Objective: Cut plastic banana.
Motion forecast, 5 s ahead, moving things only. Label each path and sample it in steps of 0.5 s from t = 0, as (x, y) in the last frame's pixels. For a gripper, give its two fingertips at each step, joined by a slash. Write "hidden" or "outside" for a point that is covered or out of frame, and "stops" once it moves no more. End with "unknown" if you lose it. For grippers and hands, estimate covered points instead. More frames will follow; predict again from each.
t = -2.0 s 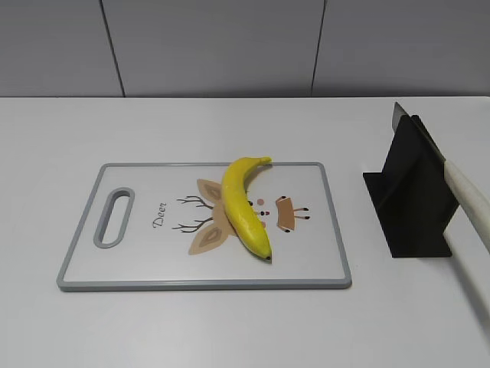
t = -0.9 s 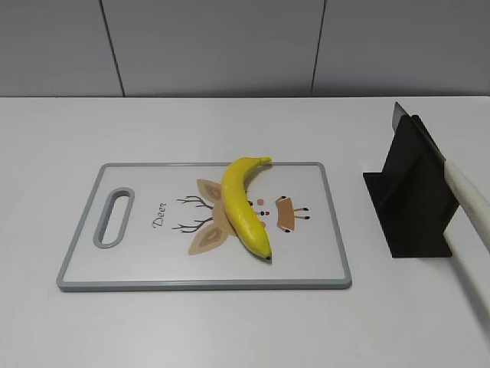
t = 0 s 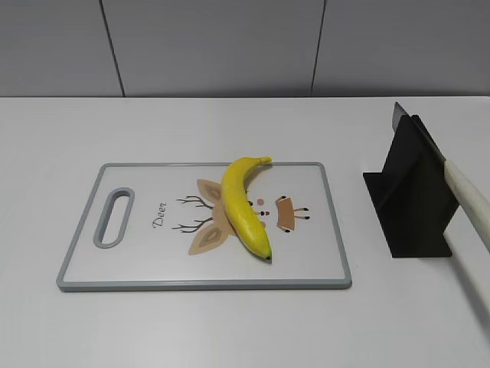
knife with white handle: (447, 173) (447, 173) (447, 173) (447, 173) (447, 173) (447, 173) (448, 173) (451, 169) (459, 152) (466, 124) (424, 101)
robot's right gripper: outside outside outside (482, 190)/outside (467, 216)/outside (446, 229)/outside (445, 247)/outside (462, 242)/(479, 241) (478, 207)/outside outside (469, 140)/(482, 133)

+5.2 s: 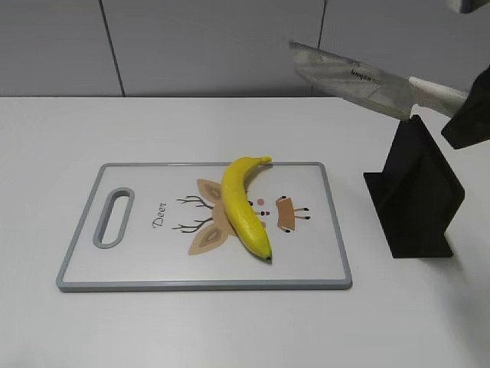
knife with white handle: (403, 94) (380, 99) (360, 116) (327, 131) (276, 142) (264, 132) (259, 130) (262, 143) (264, 158) (263, 177) (260, 174)
robot's left gripper: outside outside (41, 83)/(51, 132) (113, 77)/(109, 112) (165, 75)/(153, 112) (187, 118)/(174, 150) (188, 134)/(183, 144) (184, 150)/(184, 150) (193, 164)/(193, 164) (205, 195)/(205, 195) (208, 183)/(208, 183)
robot's right gripper: (455, 139)/(467, 131) (432, 139)/(442, 130) (411, 158)/(417, 148) (381, 144)/(386, 134) (342, 155)/(341, 143) (330, 147)/(330, 136) (323, 145)/(322, 133) (317, 158)/(317, 147) (316, 172)/(316, 161) (315, 207)/(315, 197) (313, 201)/(314, 191)

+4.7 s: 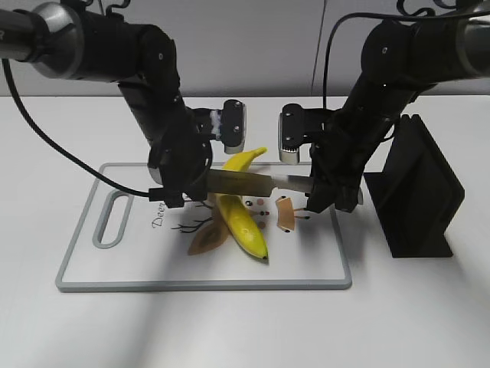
knife with white handle: (263, 185) (259, 168) (260, 153) (279, 139) (305, 122) (350, 101) (394, 91) (430, 113) (467, 136) (469, 148) (461, 162)
robot's left gripper: (207, 200)/(207, 200) (207, 175)/(207, 175) (206, 157)/(204, 164) (207, 114)/(201, 148) (173, 61)/(181, 95) (125, 78)/(143, 106) (42, 83)/(71, 96) outside/(24, 63) outside outside outside
robot's right gripper: (314, 211)/(314, 202) (314, 197)/(314, 187) (323, 186)/(323, 176) (335, 169)/(336, 159) (353, 144)/(356, 134) (372, 115)/(380, 107) (424, 126)/(437, 120) outside outside (484, 196)/outside (480, 225)/outside

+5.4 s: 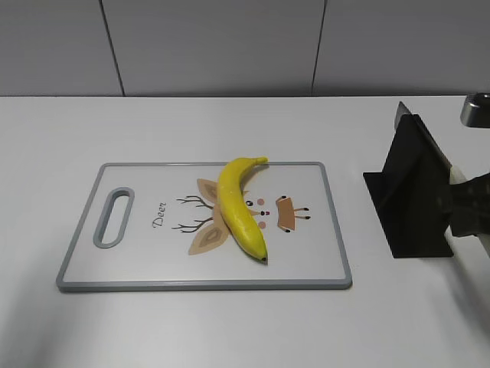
robot's right gripper: (464, 236)/(481, 237) (463, 238)/(479, 239) (455, 220)/(482, 222) (442, 179)/outside outside outside outside outside outside stops

